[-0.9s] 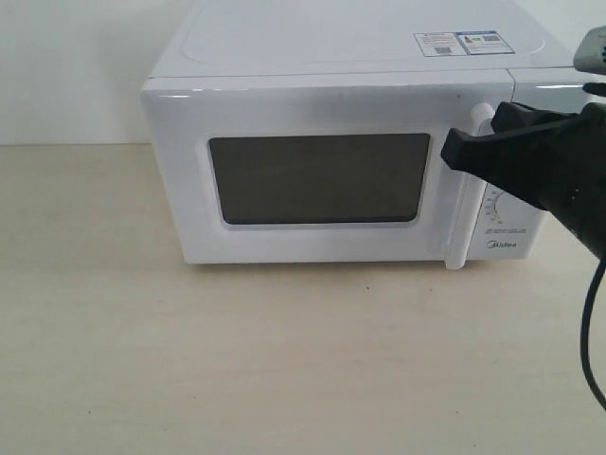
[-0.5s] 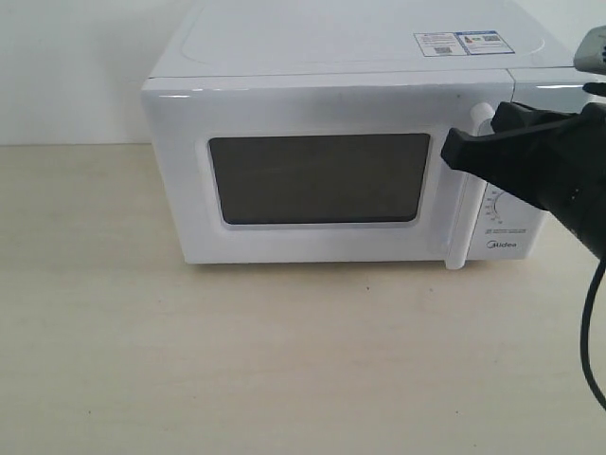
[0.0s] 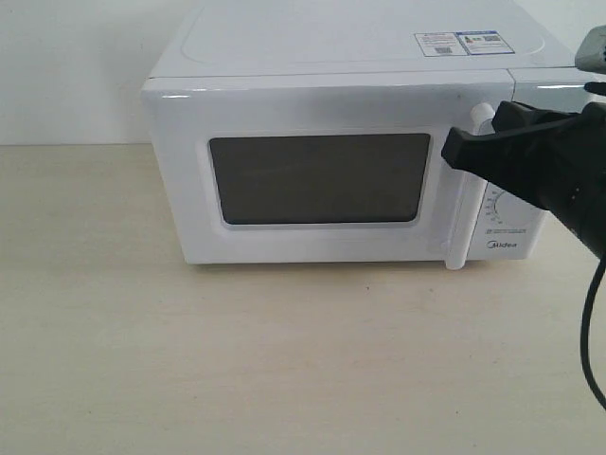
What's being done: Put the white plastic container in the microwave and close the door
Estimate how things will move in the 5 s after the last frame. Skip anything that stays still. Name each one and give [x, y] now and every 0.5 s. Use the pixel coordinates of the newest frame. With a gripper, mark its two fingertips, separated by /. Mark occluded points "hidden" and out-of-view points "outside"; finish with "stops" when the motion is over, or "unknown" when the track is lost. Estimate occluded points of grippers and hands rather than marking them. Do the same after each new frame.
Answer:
robot's right gripper: [503, 106]/[504, 106] [504, 106]/[504, 106] [504, 106]/[504, 106] [504, 106]/[504, 106] [504, 106]/[504, 106] [508, 101]/[509, 101] [534, 82]/[535, 82] outside outside outside outside

